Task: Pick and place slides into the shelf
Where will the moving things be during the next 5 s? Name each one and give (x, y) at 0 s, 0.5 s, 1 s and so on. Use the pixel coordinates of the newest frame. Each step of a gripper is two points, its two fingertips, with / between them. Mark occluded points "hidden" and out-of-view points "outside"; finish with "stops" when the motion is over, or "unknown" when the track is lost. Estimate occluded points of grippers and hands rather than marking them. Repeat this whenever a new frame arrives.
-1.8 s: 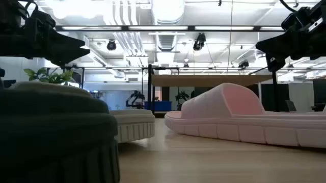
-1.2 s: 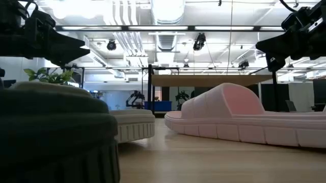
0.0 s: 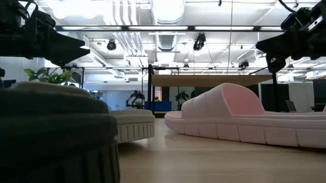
robot's left gripper: (90, 60)/(86, 53) (90, 60)/(86, 53) (91, 52)/(87, 42) (78, 5)/outside outside outside outside outside outside (125, 32)/(133, 22) (100, 65)/(107, 66)

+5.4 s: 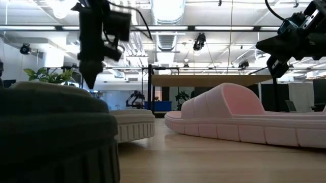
dark green slide: hidden hidden hidden hidden hidden hidden hidden (97, 102) (110, 69) (142, 21) (163, 33)
robot's left gripper: (90, 81)/(90, 89) (82, 95)/(79, 104) (82, 96)/(81, 103) (86, 94)/(85, 103) (85, 97)/(84, 105) (87, 100)/(86, 104) (86, 104)/(85, 106) (98, 98)/(98, 98) (108, 70)/(108, 70) (145, 9)/(145, 9) (166, 40)/(166, 40)

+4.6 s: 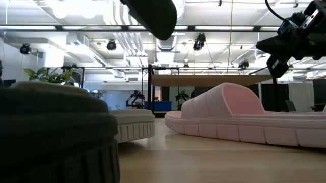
dark green slide: (151, 11) (166, 39) (190, 72) hidden hidden hidden hidden hidden hidden hidden hidden
robot's left gripper: (148, 6)/(148, 6) (172, 46)/(172, 46) (191, 73)/(191, 73) (198, 81)/(198, 83) (204, 72)/(205, 74) (199, 21)/(202, 14) outside (167, 0)/outside (160, 10)/(164, 6) (156, 15)/(159, 11) (141, 39)/(142, 36)
robot's right gripper: (258, 46)/(257, 46) (258, 46)/(257, 46) (258, 46)/(257, 46) (258, 46)/(257, 46) (258, 46)/(257, 46) (258, 46)/(257, 46) (258, 46)/(257, 46) (254, 23)/(254, 23) (259, 0)/(258, 0) outside (196, 27)/(196, 27)

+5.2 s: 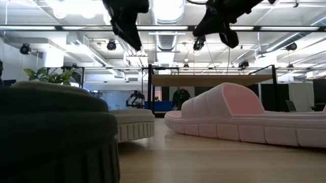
robot's left gripper: (138, 50)/(139, 46) (113, 59)/(116, 53) (98, 65)/(100, 59) (101, 66)/(101, 62) (108, 79)/(108, 77) (110, 89)/(109, 87) (109, 98)/(108, 97) (113, 94)/(113, 95) (113, 94)/(113, 95) (112, 95)/(113, 95) (110, 97)/(111, 97)
robot's right gripper: (194, 35)/(194, 36) (193, 65)/(193, 66) (204, 88)/(205, 88) (213, 75)/(215, 75) (220, 85)/(225, 80) (215, 86)/(223, 82) (215, 89)/(220, 84) (202, 95)/(206, 89) (210, 103)/(214, 97) (210, 107)/(214, 101) (213, 107)/(214, 105)

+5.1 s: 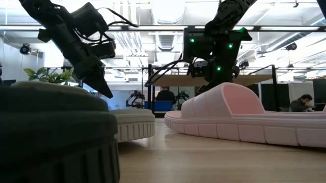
dark green slide: (210, 106) (212, 97) (240, 80) (258, 76) (269, 93) (271, 99) (276, 104) (278, 105) (278, 105) (273, 107) (268, 110)
robot's left gripper: (110, 97)/(111, 97) (110, 97)/(111, 97) (110, 97)/(111, 97) (110, 97)/(110, 97) (115, 94)/(115, 93) (124, 86)/(124, 84) (123, 87)/(124, 85) stops
robot's right gripper: (214, 106)/(214, 105) (213, 97)/(213, 97) (240, 80)/(241, 80) (259, 78)/(260, 78) (268, 90)/(268, 89) (262, 95)/(262, 94) (267, 100)/(268, 95) (265, 89)/(269, 84) (294, 76)/(298, 76) (294, 83)/(294, 83) (279, 98)/(279, 98)

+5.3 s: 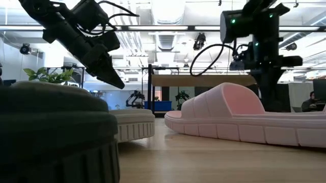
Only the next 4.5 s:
pink slide: (325, 115) (325, 115) (323, 114) (315, 114) stops
robot's right gripper: (265, 98)/(265, 98) (269, 97)/(269, 97) (269, 108)/(269, 108) (261, 105)/(261, 105) (262, 101)/(262, 101) (272, 110)/(272, 110) (275, 117)/(275, 117) (269, 112)/(269, 112) (290, 105)/(290, 105) (257, 83)/(257, 83)

